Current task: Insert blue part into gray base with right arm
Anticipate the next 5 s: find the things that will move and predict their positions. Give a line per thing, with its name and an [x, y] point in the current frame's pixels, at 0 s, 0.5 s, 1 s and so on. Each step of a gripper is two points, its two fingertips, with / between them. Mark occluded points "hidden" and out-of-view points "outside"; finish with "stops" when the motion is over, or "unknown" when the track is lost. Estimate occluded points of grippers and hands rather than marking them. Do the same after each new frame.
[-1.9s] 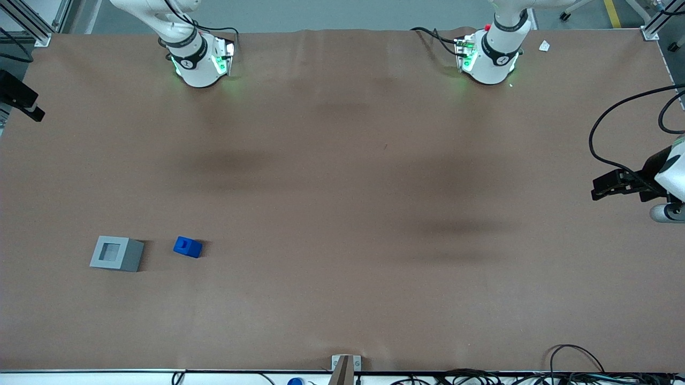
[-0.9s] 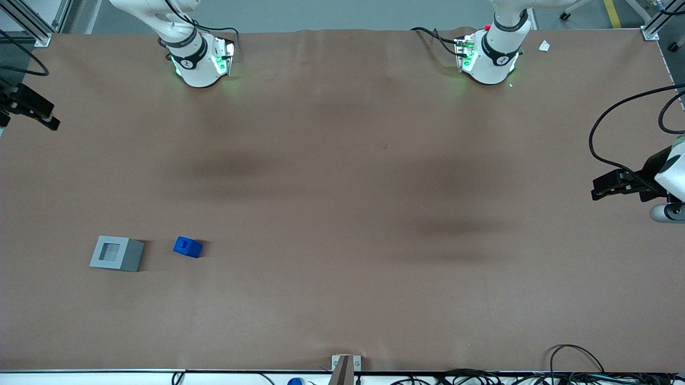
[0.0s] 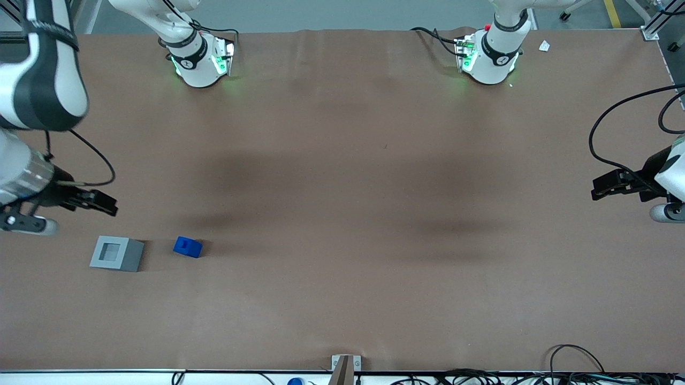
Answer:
blue block: [188, 247] [188, 247] [188, 247] [188, 247] [188, 247] [189, 247] [189, 248] [189, 248] [187, 248] [132, 243] [101, 246]
gripper: [79, 208]/[115, 213] [132, 229]/[165, 232] [146, 242]/[175, 246] [160, 246]/[188, 251] [164, 245]/[190, 254] [173, 242]/[198, 252] [181, 241]/[207, 249] [179, 243]/[202, 248] [181, 244]/[195, 248] [134, 239]/[151, 242] [78, 240]/[96, 242]

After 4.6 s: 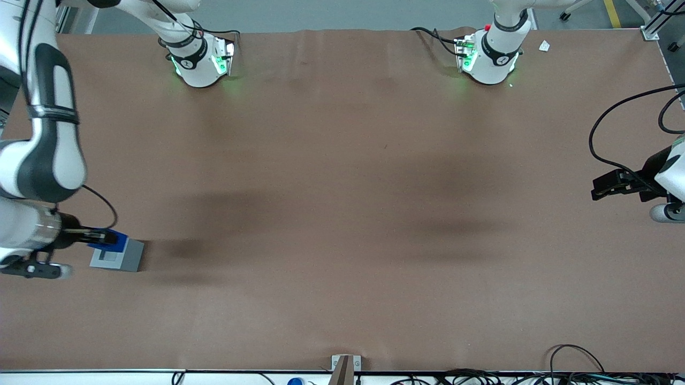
blue block: [108, 241] [98, 249] [88, 256] [88, 257] [95, 255] [98, 253] stops
gripper: [102, 238]/[120, 240] [76, 247]/[93, 248] [77, 255]/[93, 257] [79, 253]/[94, 256] [87, 251]/[102, 254] [89, 249]/[105, 252] [90, 250]/[105, 252] [93, 249]/[109, 251] [92, 248]/[108, 249] [91, 249]/[106, 250] [89, 253]/[105, 254]

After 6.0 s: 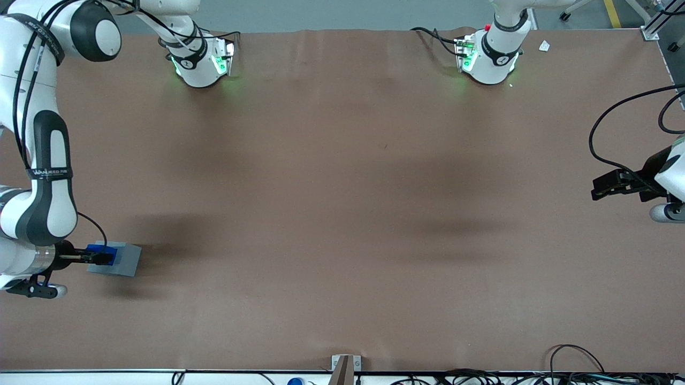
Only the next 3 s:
gripper: [87, 252]/[112, 256] [59, 232]/[90, 237] [10, 168]/[47, 173] [46, 139]/[90, 141] [35, 140]/[78, 144] [34, 137]/[77, 141] [34, 130]/[77, 134]

